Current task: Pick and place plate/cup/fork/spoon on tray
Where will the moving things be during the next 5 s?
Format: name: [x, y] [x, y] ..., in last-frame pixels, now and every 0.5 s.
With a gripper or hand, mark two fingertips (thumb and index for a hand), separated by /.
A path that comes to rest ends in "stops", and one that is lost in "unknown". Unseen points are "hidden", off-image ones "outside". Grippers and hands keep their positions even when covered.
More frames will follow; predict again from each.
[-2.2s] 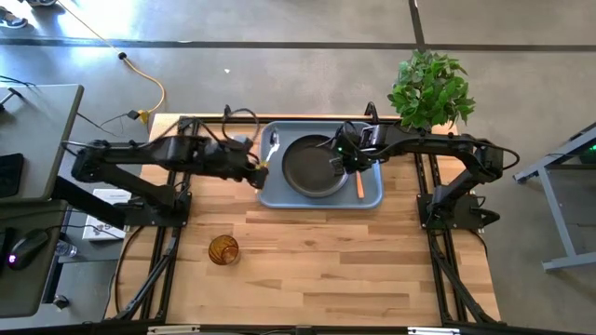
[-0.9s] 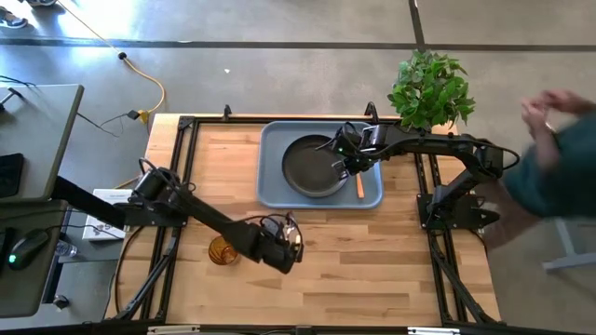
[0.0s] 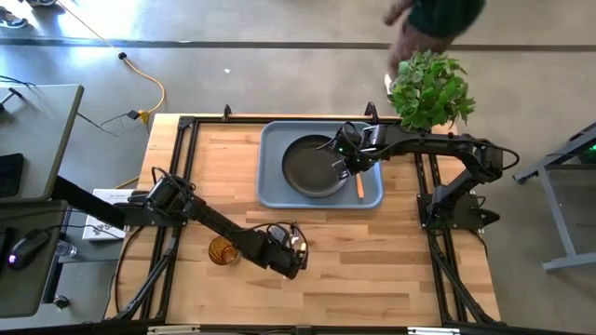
hand on the left: [395, 19]/[386, 22] [521, 197]/[512, 194] outside outside outside outside outside outside outside outside outside
hand on the right: outside [562, 186]/[565, 177] [536, 101]/[534, 100] [509, 17]/[502, 23] outside outside outside outside outside outside outside
robot's left gripper: [288, 257]/[291, 258] [289, 257]/[295, 259] [291, 255]/[297, 257] [289, 237]/[295, 240] [278, 191]/[282, 197] [259, 163]/[262, 170] [245, 148]/[248, 155] [244, 146]/[247, 154] [243, 145]/[246, 153] [236, 140]/[239, 148] [236, 140]/[239, 148]
robot's right gripper: [352, 168]/[355, 166] [351, 168]/[354, 166] [352, 168]/[355, 166] [352, 177]/[355, 175] [345, 201]/[348, 200] [329, 220]/[333, 220] [295, 213]/[300, 214] [282, 204]/[285, 204] [287, 211]/[293, 211] [289, 235]/[297, 235] [290, 248]/[298, 248]

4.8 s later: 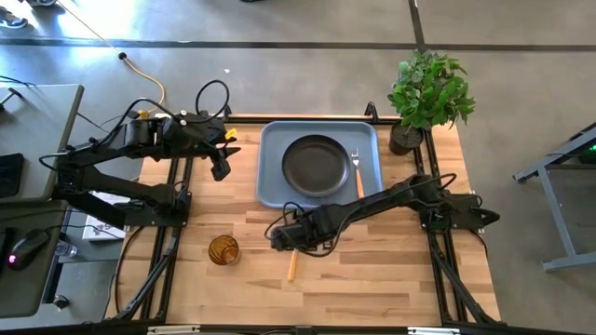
spoon with yellow-orange handle: [294, 252] [294, 252] [294, 252] [295, 252] [295, 252] [295, 252] [294, 245] [293, 238] [292, 233] hidden hidden
robot's right gripper: [290, 244]/[298, 244] [291, 249]/[298, 249] [290, 252]/[297, 252] [289, 251]/[296, 251] [293, 250]/[301, 250] [294, 252]/[302, 252] [300, 252]/[301, 252] [299, 248]/[299, 248] [299, 231]/[299, 231] [308, 204]/[308, 204] [308, 183]/[308, 183]

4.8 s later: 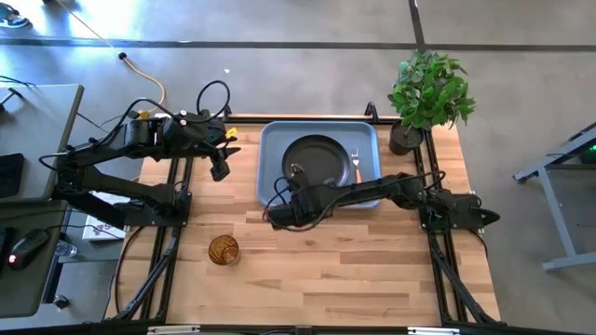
spoon with yellow-orange handle: hidden [328, 175] [357, 173] [367, 174] [369, 169] [368, 170] stops
robot's left gripper: [236, 140]/[239, 148] [233, 133]/[237, 141] [231, 121]/[236, 129] [224, 109]/[230, 116] [221, 101]/[227, 108] [224, 101]/[230, 107] stops
robot's right gripper: [307, 192]/[307, 192] [321, 174]/[321, 174] [358, 172]/[358, 172] [366, 176]/[366, 176] [366, 171]/[366, 171] [365, 175]/[365, 175] [366, 175]/[366, 175] [365, 176]/[367, 176] stops

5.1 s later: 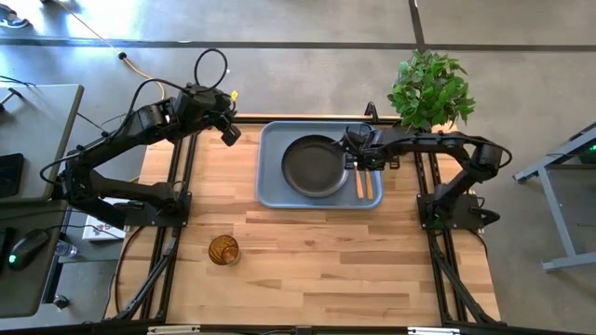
amber glass cup: [223, 250] [223, 250] [223, 250] [223, 250] [223, 250] [223, 250] [228, 248] [236, 244] [246, 228] [261, 179] [272, 122]
robot's left gripper: [230, 105]/[236, 111] [226, 131]/[229, 138] [219, 164]/[221, 171] [218, 191]/[219, 198] [221, 219]/[221, 227] [222, 229]/[223, 237] [224, 232]/[225, 240] [226, 236]/[226, 237] [243, 220]/[243, 220] [253, 168]/[253, 168] [263, 110]/[263, 111]
robot's right gripper: [364, 168]/[369, 168] [346, 168]/[351, 168] [338, 172]/[343, 172] [337, 179]/[342, 178] [339, 180]/[344, 178] [340, 180]/[344, 177] [340, 180]/[344, 177] [340, 180]/[344, 177] [341, 176]/[345, 173] [342, 168]/[347, 165] [344, 160]/[349, 158]

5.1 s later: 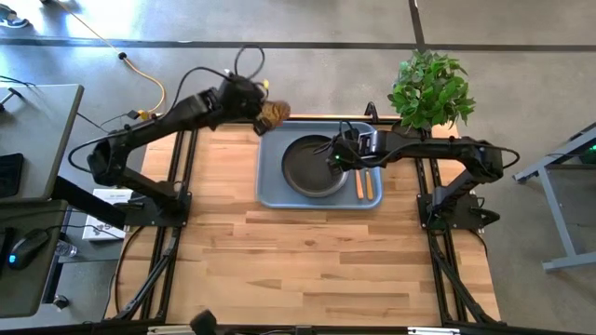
amber glass cup: [273, 114] [266, 83] [271, 87] [273, 116] [273, 125] [273, 133] [273, 138] stops
robot's left gripper: [263, 105]/[263, 105] [255, 74]/[255, 74] [260, 78]/[260, 78] [266, 109]/[266, 109] [268, 124]/[268, 124] [267, 129]/[267, 130] [267, 129]/[268, 130] [267, 125]/[270, 128] [264, 112]/[267, 115] [273, 137]/[275, 141] [267, 185]/[268, 190]
robot's right gripper: [345, 160]/[349, 158] [344, 153]/[349, 152] [345, 150]/[350, 150] [345, 151]/[350, 150] [345, 152]/[350, 151] [344, 152]/[349, 151] [344, 152]/[349, 151] [344, 152]/[349, 151] [344, 152]/[349, 152] [340, 164]/[345, 162] [330, 178]/[334, 175]

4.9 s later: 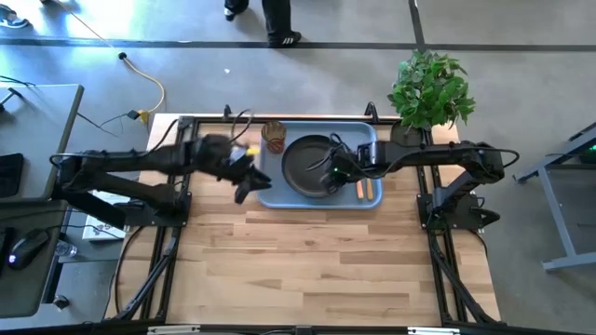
robot's left gripper: [271, 180]/[271, 185] [251, 195]/[250, 201] [239, 201]/[237, 206] stops
robot's right gripper: [334, 175]/[338, 172] [307, 190]/[310, 187] [281, 173]/[282, 170] [281, 161]/[282, 158] [339, 140]/[338, 135] [365, 152]/[366, 147] [378, 168]/[379, 163] [374, 178]/[375, 174] [372, 181]/[373, 176] stops

